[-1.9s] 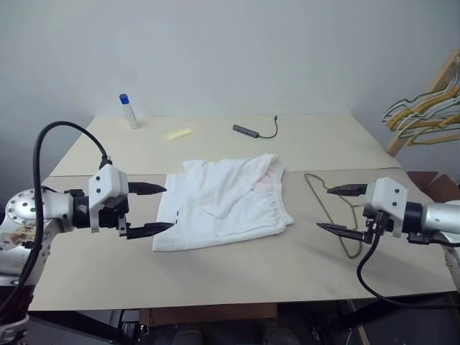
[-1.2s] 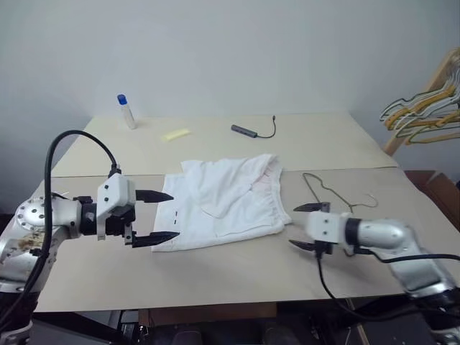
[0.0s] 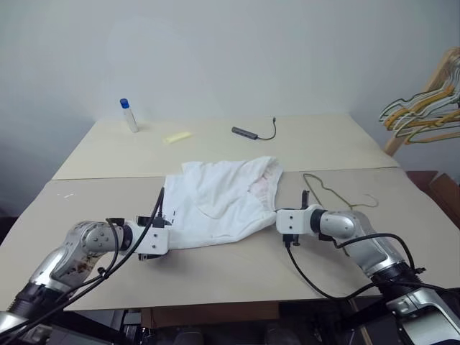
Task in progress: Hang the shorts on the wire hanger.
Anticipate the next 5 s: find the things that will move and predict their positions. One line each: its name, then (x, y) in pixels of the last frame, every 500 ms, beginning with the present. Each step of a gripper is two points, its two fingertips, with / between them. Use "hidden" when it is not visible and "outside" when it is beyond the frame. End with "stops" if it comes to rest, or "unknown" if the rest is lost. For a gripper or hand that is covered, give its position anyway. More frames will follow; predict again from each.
white shorts: (218, 203) (218, 197) (213, 235) (213, 248) (217, 99) (232, 105) (217, 174) (204, 214) (201, 236) (203, 247) (202, 257)
olive green wire hanger: (341, 209) (341, 209) (341, 209) (339, 209) (339, 206) (334, 202) (315, 197) (316, 198) (321, 200) (327, 203) (329, 203)
left gripper: (171, 224)/(167, 252) (168, 228)/(168, 232) (147, 284)/(147, 289) (144, 298)/(144, 303) outside (180, 116)/(181, 121) (162, 211)/(162, 215) (148, 283)/(148, 287) (150, 274)/(152, 285) (167, 219)/(170, 234) (192, 167)/(198, 184)
right gripper: (277, 215)/(277, 223) (275, 214)/(275, 218) (289, 249)/(292, 256) (293, 262)/(297, 270) (294, 83)/(297, 88) (295, 103)/(295, 107) (281, 184)/(283, 189) (277, 219)/(281, 226) (298, 227)/(298, 236) (331, 212)/(323, 222) (364, 202)/(349, 211)

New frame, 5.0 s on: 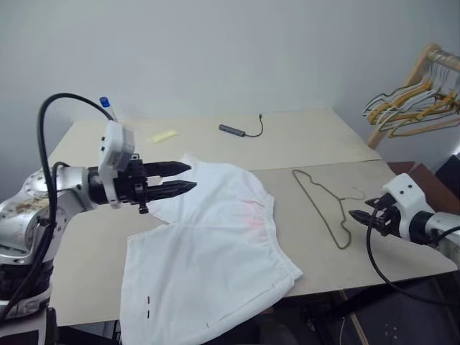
white shorts: (202, 257) (195, 259) (193, 259) (193, 259) (189, 261) (182, 264) (179, 265) (178, 266) (176, 266) (176, 266) (181, 265)
olive green wire hanger: (329, 203) (317, 199) (314, 198) (324, 194) (306, 181) (273, 163) (264, 157) (263, 157) (261, 154) (259, 153) (259, 161)
left gripper: (192, 167)/(198, 184) (206, 172)/(210, 189) (207, 179)/(211, 195) (207, 184)/(211, 202) (213, 185)/(216, 201) (223, 187)/(226, 200) (221, 183)/(225, 199) (215, 165)/(223, 186) (219, 186)/(222, 201) (216, 191)/(217, 197) (214, 186)/(214, 189)
right gripper: (364, 202)/(349, 211) (358, 206)/(349, 210) (335, 220)/(327, 224) (333, 219)/(329, 223) (327, 200)/(325, 207) (313, 170)/(312, 174) (309, 161)/(308, 165) (308, 161)/(307, 165) (307, 158)/(306, 161) (305, 156)/(303, 165) (308, 161)/(303, 189)

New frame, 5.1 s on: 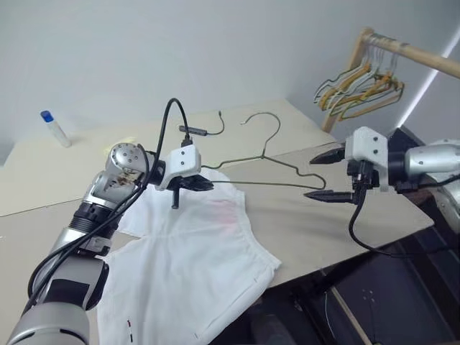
white shorts: (182, 265) (195, 259) (195, 259) (197, 258) (200, 258) (203, 256) (211, 250) (215, 242) (205, 242) (198, 244) (194, 244)
olive green wire hanger: (259, 163) (260, 164) (270, 175) (291, 197) (298, 214) (297, 214) (300, 198) (295, 176) (259, 152) (249, 150) (242, 145)
left gripper: (213, 185)/(213, 188) (214, 185)/(214, 188) (216, 172)/(215, 192) (200, 171)/(203, 199) (197, 183)/(203, 214) (196, 190)/(202, 224) (196, 186)/(201, 220) (204, 156)/(207, 192) (215, 140)/(215, 167) (210, 172)/(212, 179) (204, 172)/(205, 176)
right gripper: (309, 162)/(303, 195) (294, 183)/(291, 193) (302, 208)/(300, 211) (316, 233)/(314, 236) (316, 250)/(315, 253) (308, 249)/(307, 251) (309, 231)/(308, 233) (315, 209)/(314, 211) (297, 182)/(295, 185) (290, 187)/(286, 191) (287, 201)/(276, 208)

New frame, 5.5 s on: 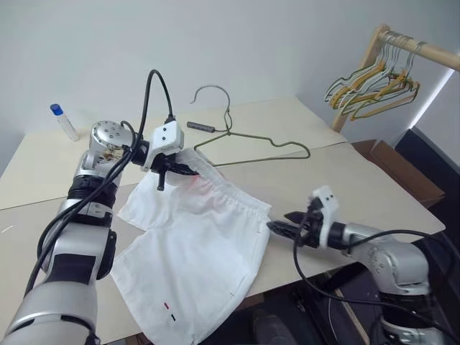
white shorts: (191, 244) (193, 244) (221, 246) (223, 244) (224, 244) (225, 245) (226, 246) stops
olive green wire hanger: (236, 141) (234, 140) (216, 170) (218, 160) (218, 165) (217, 169) (216, 169) (215, 168) (216, 171) (217, 175) (219, 183)
left gripper: (198, 172)/(199, 174) (198, 171)/(199, 173) (182, 190)/(183, 193) (188, 188)/(189, 190) (188, 189)/(189, 192) (188, 192)/(189, 194) (188, 196)/(188, 198) (188, 196)/(188, 198) (188, 198)/(189, 200) (188, 199)/(189, 201) (188, 202)/(188, 204)
right gripper: (284, 215)/(267, 224) (257, 215)/(256, 217) (287, 190)/(286, 193) (293, 192)/(292, 194) (294, 193)/(293, 195) (295, 195)/(294, 197) (295, 195)/(295, 197) (295, 196)/(294, 198) (297, 197)/(296, 199) stops

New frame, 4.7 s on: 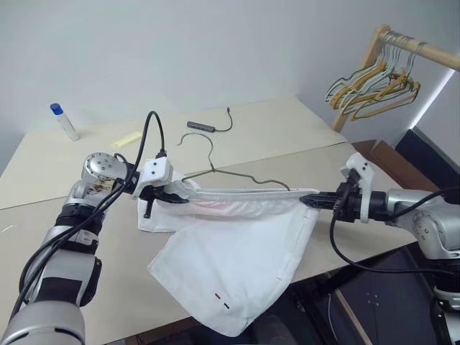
white shorts: (229, 248) (223, 247) (217, 246) (224, 244) (233, 240) (241, 236) (287, 223) (366, 196) (404, 195) (410, 206) (413, 213)
olive green wire hanger: (217, 176) (214, 187) (211, 190) (227, 184) (246, 176) (265, 168) (292, 162) hidden hidden hidden hidden
left gripper: (188, 200)/(189, 202) (180, 204)/(180, 206) (173, 205)/(174, 208) (183, 191)/(185, 197) (189, 162)/(193, 179) (194, 134)/(201, 161) (194, 97)/(210, 124) (216, 78)/(234, 100) (223, 77)/(241, 98) (222, 86)/(240, 110) (218, 96)/(234, 122)
right gripper: (300, 198)/(299, 200) (309, 194)/(306, 198) (314, 179)/(304, 191) (300, 171)/(288, 189) (296, 183)/(288, 194) (292, 195)/(289, 200) (336, 193)/(335, 196) (415, 173)/(414, 176) (450, 170)/(449, 173) outside outside

